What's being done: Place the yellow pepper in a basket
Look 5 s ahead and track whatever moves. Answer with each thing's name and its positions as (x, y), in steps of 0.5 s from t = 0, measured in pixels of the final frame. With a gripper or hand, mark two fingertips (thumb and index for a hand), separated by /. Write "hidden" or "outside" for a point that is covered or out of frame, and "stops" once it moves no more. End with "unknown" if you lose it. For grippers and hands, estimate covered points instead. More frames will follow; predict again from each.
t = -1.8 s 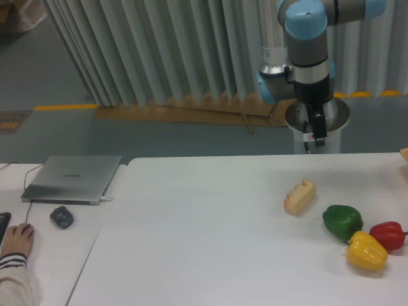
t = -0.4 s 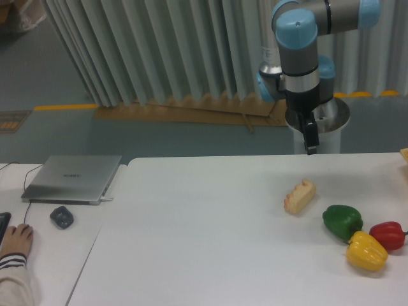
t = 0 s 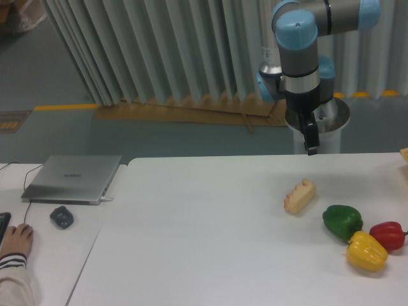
gripper: (321, 154)/(312, 132) (322, 155)/(313, 133) (330, 163)/(313, 143) (344, 170)/(322, 152) (363, 174)/(340, 155) (372, 191)/(354, 168) (368, 213)/(367, 184) (387, 237)/(384, 206) (388, 255)/(383, 224) (385, 263)/(381, 231) (385, 266)/(380, 234)

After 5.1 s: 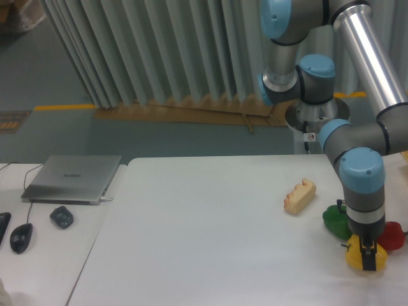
yellow bell pepper: (366, 252) (366, 253) (366, 253) (367, 250) (374, 224) (404, 200) hidden hidden hidden hidden hidden
human hand: outside (0, 224)/(6, 220) (11, 227)/(19, 221) (10, 227)/(22, 221) (8, 226)/(19, 222) (8, 227)/(20, 222) (10, 225)/(17, 221) (11, 225)/(21, 219) (11, 226)/(20, 221) stops
gripper: (384, 267)/(380, 235) (381, 267)/(377, 235) (379, 265)/(375, 239) (379, 260)/(377, 244) (384, 234)/(381, 219) outside outside outside outside outside outside

